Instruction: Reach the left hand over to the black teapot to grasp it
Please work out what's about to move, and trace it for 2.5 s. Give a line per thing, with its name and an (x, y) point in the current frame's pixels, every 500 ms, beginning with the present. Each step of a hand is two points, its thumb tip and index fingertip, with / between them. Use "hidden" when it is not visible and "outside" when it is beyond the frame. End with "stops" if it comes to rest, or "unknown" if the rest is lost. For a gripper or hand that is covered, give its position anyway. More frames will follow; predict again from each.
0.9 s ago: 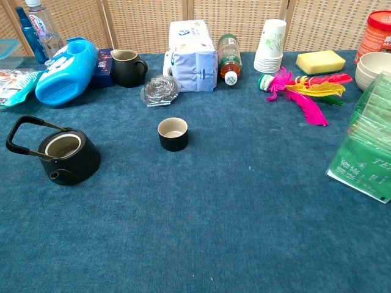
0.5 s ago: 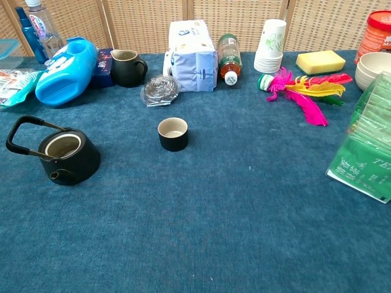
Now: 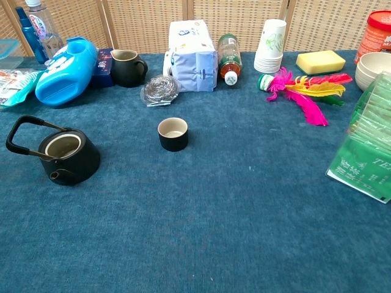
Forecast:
black teapot: (62, 154) (63, 154) (69, 153) (78, 151) (63, 150) (79, 108)
left robot hand: outside (10, 144)/(56, 76) (39, 139)/(81, 84) (55, 135)/(60, 123) (62, 114)/(51, 112) (80, 65)/(69, 59)

